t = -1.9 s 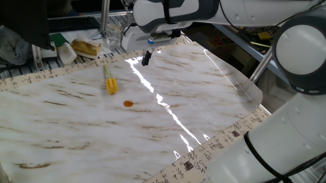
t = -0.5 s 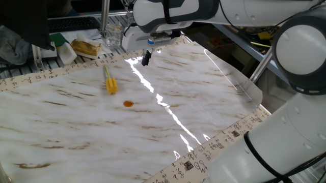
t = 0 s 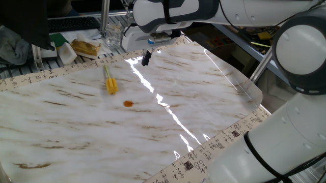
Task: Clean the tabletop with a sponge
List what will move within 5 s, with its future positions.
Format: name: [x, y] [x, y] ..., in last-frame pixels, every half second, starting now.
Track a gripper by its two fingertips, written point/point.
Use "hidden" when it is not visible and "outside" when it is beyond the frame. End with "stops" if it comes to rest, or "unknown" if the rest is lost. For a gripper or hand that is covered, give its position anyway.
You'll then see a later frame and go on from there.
gripper: [145, 65]/[145, 65] [145, 65]/[145, 65] [145, 65]/[145, 65] [144, 65]/[144, 65] [142, 67]/[142, 67] [138, 68]/[138, 68] stops

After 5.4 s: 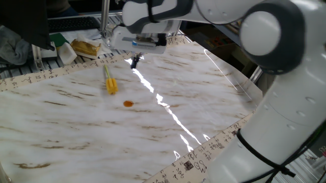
gripper: [134, 68]/[134, 68] [125, 69]/[125, 69] [121, 71]/[121, 71] [117, 73]/[117, 73] [116, 73]/[116, 73] [114, 74]/[114, 74] [113, 75]/[113, 75] [112, 75]/[112, 75] [112, 75]/[112, 75] [112, 75]/[112, 75] [121, 76]/[103, 74]

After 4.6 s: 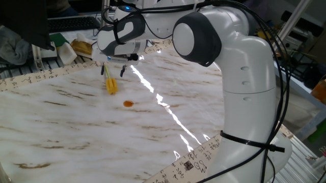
yellow sponge brush with green handle: [111, 82] [111, 82] [111, 82] [111, 82] [111, 82] [111, 82] [111, 82] [110, 83] [110, 83] [112, 83] [118, 84]
gripper: [112, 75]/[112, 75] [121, 76]/[103, 74] [121, 77]/[103, 75] [118, 78]/[101, 76] [118, 78]/[100, 77] [118, 78]/[100, 78] [118, 78]/[100, 78] [118, 78]/[100, 78] [116, 78]/[102, 78] [111, 77]/[111, 77] [113, 78]/[113, 78]

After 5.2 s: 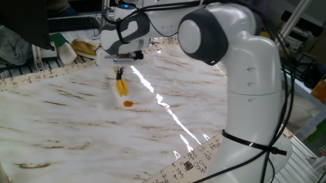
yellow sponge brush with green handle: [121, 84] [124, 86] [127, 88] [131, 90] [133, 93] [134, 97] [133, 97] [132, 97] [130, 98] [129, 98] [127, 98]
gripper: [117, 79]/[117, 79] [124, 83]/[124, 83] [125, 85]/[125, 85] [127, 85]/[127, 85] [130, 87]/[130, 87] [131, 92]/[131, 92] [130, 92]/[130, 92] [129, 92]/[129, 92] [128, 92]/[128, 92] [127, 92]/[127, 92] [125, 93]/[125, 93]

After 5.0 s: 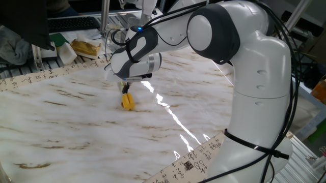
yellow sponge brush with green handle: [127, 98] [126, 98] [126, 97] [125, 97] [125, 98] [125, 98] [126, 98] [127, 97] [129, 94] [130, 93] [131, 92]
gripper: [125, 93]/[125, 93] [125, 92]/[125, 92] [124, 92]/[124, 92] [123, 92]/[123, 92] [123, 92]/[123, 92] [122, 92]/[122, 92] [123, 92]/[123, 92] [125, 92]/[125, 92] [126, 88]/[126, 88] [127, 87]/[127, 87] [128, 86]/[128, 86]

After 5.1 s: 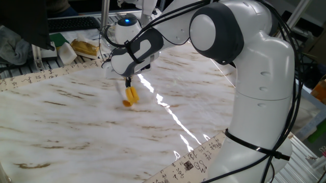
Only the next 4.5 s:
gripper: [128, 86]/[128, 86] [128, 86]/[128, 86] [128, 86]/[128, 86] [128, 86]/[128, 86] [128, 86]/[128, 86] [136, 84]/[119, 88] [133, 85]/[116, 88] stops

